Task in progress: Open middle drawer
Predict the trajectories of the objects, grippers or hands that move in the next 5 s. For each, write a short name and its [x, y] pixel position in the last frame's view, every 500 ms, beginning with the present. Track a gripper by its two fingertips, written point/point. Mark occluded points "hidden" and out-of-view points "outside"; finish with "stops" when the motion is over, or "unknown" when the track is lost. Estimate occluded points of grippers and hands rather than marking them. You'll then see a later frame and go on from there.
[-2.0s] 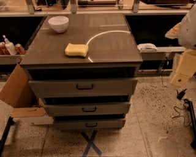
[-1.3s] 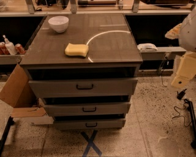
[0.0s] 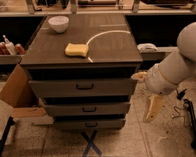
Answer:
robot gripper: [132, 77]/[146, 121] [126, 85]/[137, 126] [123, 90]/[133, 128] [122, 93]/[131, 131] [119, 99]/[128, 135] [118, 103]/[126, 138] [116, 104]/[123, 137] [113, 104]/[121, 136] [112, 108]/[119, 137] [112, 107]/[118, 136] [112, 104]/[117, 133]

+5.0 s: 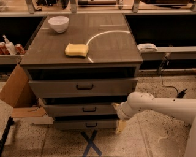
grey drawer with black handle: [87, 106] [87, 106] [87, 106] [87, 106] [87, 106] [87, 108] [87, 112] stops
robot gripper: [112, 104]/[117, 133] [110, 102]/[116, 130] [108, 100]/[114, 128] [106, 100]/[113, 127] [105, 101]/[110, 125] [105, 104]/[108, 121] [105, 110]/[107, 117] [105, 111]/[107, 119] [105, 112]/[107, 119] [105, 109]/[108, 122] [105, 101]/[113, 129]

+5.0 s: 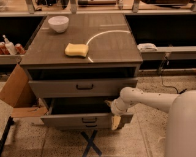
grey drawer with black handle: [87, 113] [87, 113] [87, 113] [87, 114] [87, 116] [87, 119] [87, 122] stops
robot gripper: [105, 101]/[113, 129] [105, 105]/[112, 132] [106, 109]/[112, 135] [106, 112]/[110, 135] [106, 117]/[108, 129] [106, 124]/[108, 132] [107, 128]/[109, 136] [107, 128]/[109, 137] [107, 129]/[109, 138] [107, 129]/[109, 138] [108, 120]/[115, 141]

